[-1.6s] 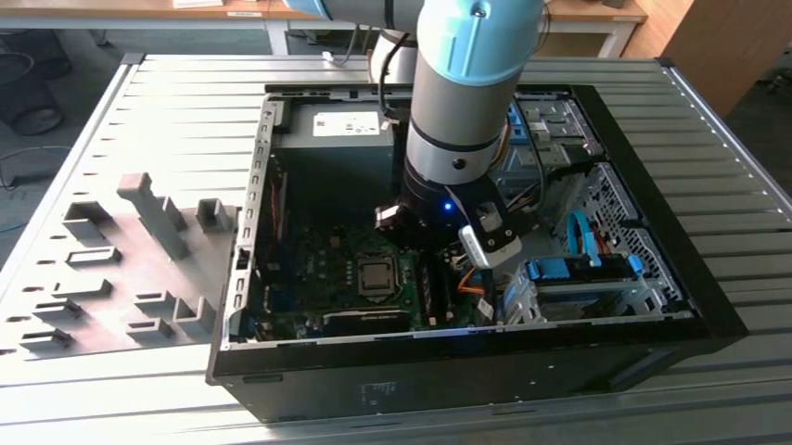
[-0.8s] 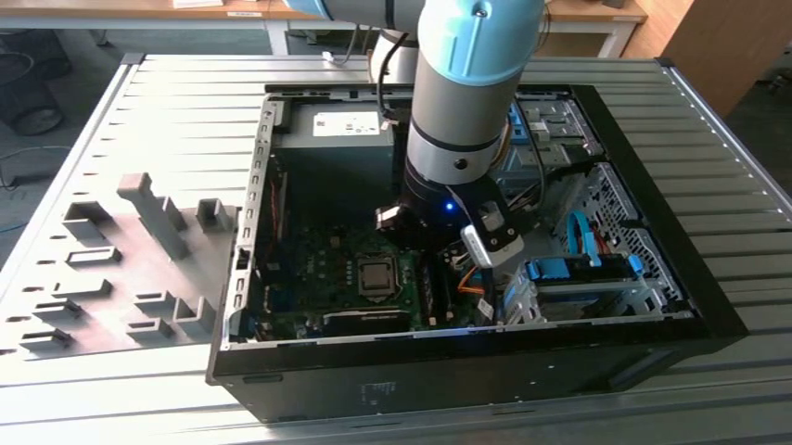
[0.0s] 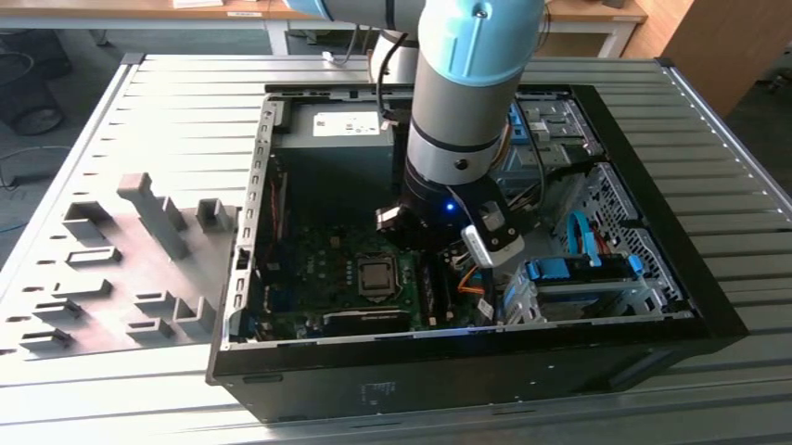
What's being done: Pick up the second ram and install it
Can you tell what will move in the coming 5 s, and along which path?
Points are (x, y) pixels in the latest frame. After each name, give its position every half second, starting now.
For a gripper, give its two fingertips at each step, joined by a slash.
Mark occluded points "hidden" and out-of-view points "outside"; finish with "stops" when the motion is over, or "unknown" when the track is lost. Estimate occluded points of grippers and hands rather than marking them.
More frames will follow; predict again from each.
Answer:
gripper: (432, 261)/(429, 261) (432, 261)/(429, 262) (432, 262)/(429, 263) (432, 264)/(429, 264) (432, 264)/(429, 264) (432, 264)/(429, 264) (432, 264)/(428, 264) (435, 263)/(426, 264) (436, 254)/(427, 255) (437, 243)/(429, 243) (434, 234)/(434, 234)

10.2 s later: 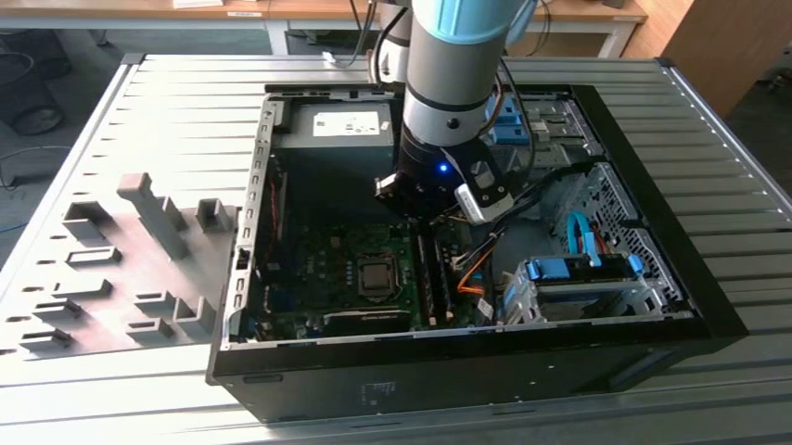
gripper: (426, 231)/(426, 231) (427, 227)/(427, 227) (428, 233)/(428, 233) (430, 245)/(430, 245) (433, 260)/(433, 260) (435, 274)/(435, 274) (437, 282)/(437, 282) (437, 286)/(436, 286) (436, 288)/(436, 288) (437, 284)/(437, 284) (436, 273)/(436, 273)

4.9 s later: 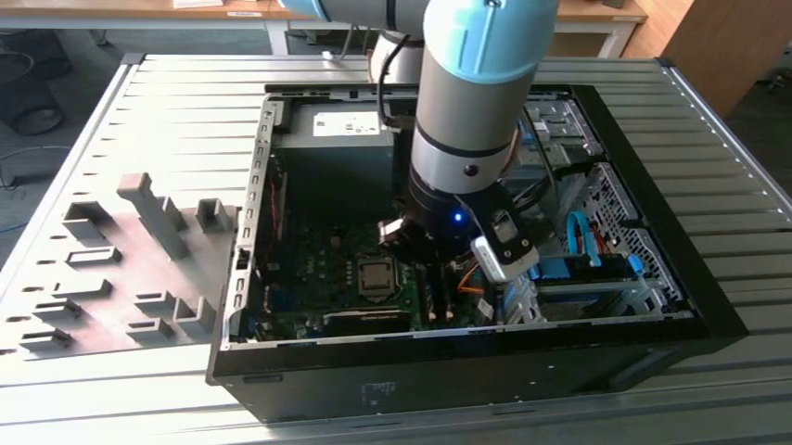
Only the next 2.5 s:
gripper: (436, 277)/(436, 277) (433, 260)/(433, 260) (432, 253)/(432, 253) (434, 244)/(434, 244) (435, 233)/(435, 233) (436, 230)/(436, 230)

